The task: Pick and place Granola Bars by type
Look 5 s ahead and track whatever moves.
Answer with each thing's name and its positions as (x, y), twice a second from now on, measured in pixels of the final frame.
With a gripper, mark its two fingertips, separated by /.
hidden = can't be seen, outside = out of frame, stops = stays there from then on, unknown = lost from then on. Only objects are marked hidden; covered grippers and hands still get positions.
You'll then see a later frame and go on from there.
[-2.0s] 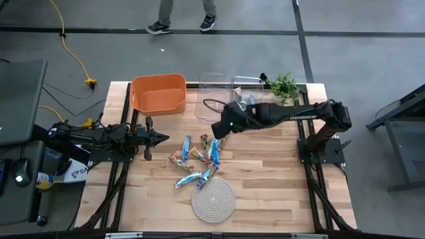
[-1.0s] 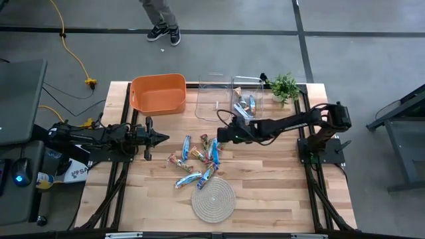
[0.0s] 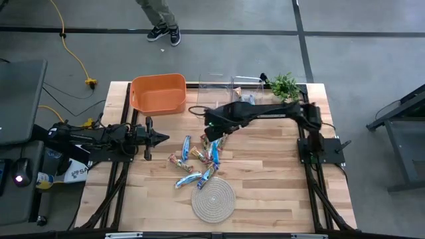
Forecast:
robot's right gripper: (220, 133)/(227, 129) (220, 133)/(228, 131) (223, 136)/(233, 134) (220, 134)/(230, 134) (218, 135)/(229, 135) (219, 137)/(228, 136) (218, 136)/(226, 135) (215, 133)/(224, 131) (213, 149)/(222, 147) (219, 152)/(229, 150) (217, 141)/(226, 140)

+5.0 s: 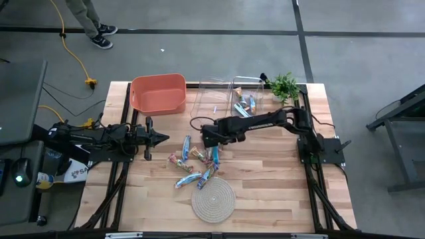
pink and brown granola bar: (221, 141) (222, 142) hidden hidden hidden hidden hidden (215, 109) (213, 113) hidden (214, 114)
robot's right gripper: (217, 141)/(226, 140) (219, 145)/(228, 144) (221, 147)/(227, 146) (224, 156)/(227, 155) (217, 153)/(221, 152) (205, 117)/(209, 115) (217, 98)/(220, 97) (212, 108)/(215, 107) (204, 106)/(211, 104) (198, 122)/(202, 116) (198, 146)/(200, 137)

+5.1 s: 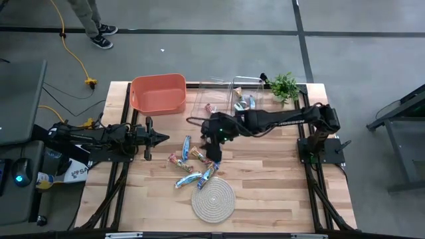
robot's right gripper: (200, 148)/(201, 139) (206, 144)/(201, 135) (222, 157)/(214, 153) (215, 159)/(208, 155) (211, 159)/(204, 155) (210, 157)/(203, 152) (209, 156)/(203, 151) (208, 155)/(204, 152) (207, 154)/(205, 152) (201, 154)/(201, 154) (191, 142)/(191, 142)

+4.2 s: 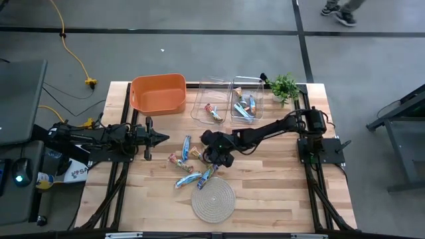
robot's right gripper: (206, 154)/(205, 153) (197, 151)/(197, 151) (188, 130)/(188, 130) (202, 99)/(202, 99) (208, 93)/(208, 93) (210, 89)/(210, 89) (214, 94)/(214, 93) (213, 95)/(216, 94) (202, 98)/(204, 95) (185, 109)/(188, 105) (184, 111)/(188, 106)

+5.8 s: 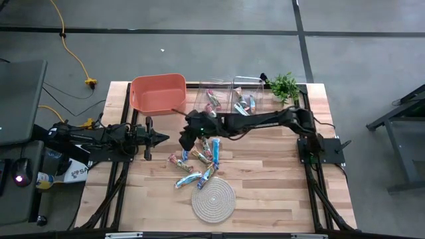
robot's right gripper: (180, 133)/(183, 129) (192, 143)/(196, 140) (199, 143)/(205, 139) (198, 143)/(206, 138) (199, 143)/(208, 137) (198, 145)/(206, 139) (192, 149)/(200, 141) (199, 152)/(209, 146) stops

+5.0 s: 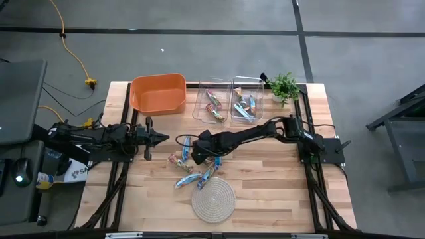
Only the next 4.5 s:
pink and brown granola bar: (207, 149) (207, 149) (207, 149) hidden hidden hidden hidden hidden hidden (212, 112)
robot's right gripper: (201, 153)/(210, 147) (203, 155)/(210, 150) (203, 155)/(210, 151) (204, 155)/(209, 152) (202, 155)/(205, 152) (197, 156)/(200, 154) (190, 144)/(193, 141) (190, 119)/(193, 116) (204, 91)/(207, 90) (212, 87)/(216, 87)

